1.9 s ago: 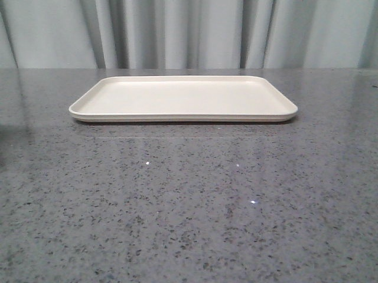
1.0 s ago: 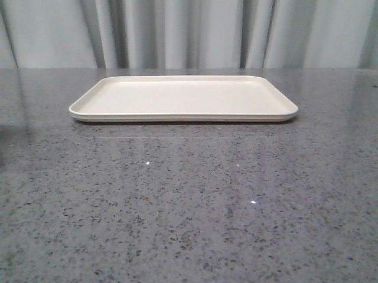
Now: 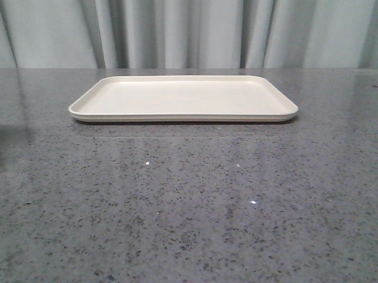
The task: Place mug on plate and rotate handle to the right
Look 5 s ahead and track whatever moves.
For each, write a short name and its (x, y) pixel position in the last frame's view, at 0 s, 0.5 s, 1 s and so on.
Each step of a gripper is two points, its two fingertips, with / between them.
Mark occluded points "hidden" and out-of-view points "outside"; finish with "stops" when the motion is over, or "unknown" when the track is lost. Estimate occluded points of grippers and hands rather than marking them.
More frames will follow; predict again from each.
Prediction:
white smiley mug with black handle: hidden hidden hidden hidden hidden (11, 123) (58, 84) (105, 46) (154, 55) (168, 71) (172, 75)
left gripper: outside outside outside outside outside outside outside (70, 28)/(81, 23) (119, 44)/(129, 41) (135, 59)/(145, 56) (136, 63)/(156, 59)

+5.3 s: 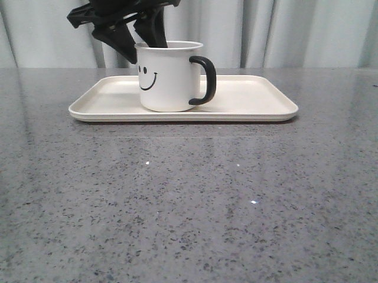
white smiley mug with black handle: (173, 77) (173, 77) (173, 77) (173, 77) (173, 77) (173, 77) (173, 77) (173, 77) (173, 77) (173, 76) (177, 68)
right gripper: outside outside outside outside outside outside outside (188, 34)/(219, 34) (182, 53)/(209, 53) (190, 53)/(202, 53) (192, 43)/(200, 42)

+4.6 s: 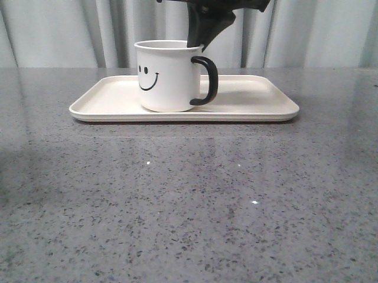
white smiley mug with black handle: (173, 76) (178, 66) (184, 57) (188, 59) (185, 66) (181, 74) stops
right gripper: (191, 53)/(201, 52) (192, 41)/(200, 40) (193, 28)/(200, 27) (192, 28)/(198, 27) (189, 35)/(195, 32) (186, 43)/(191, 39) (185, 35)/(192, 30) outside outside outside outside

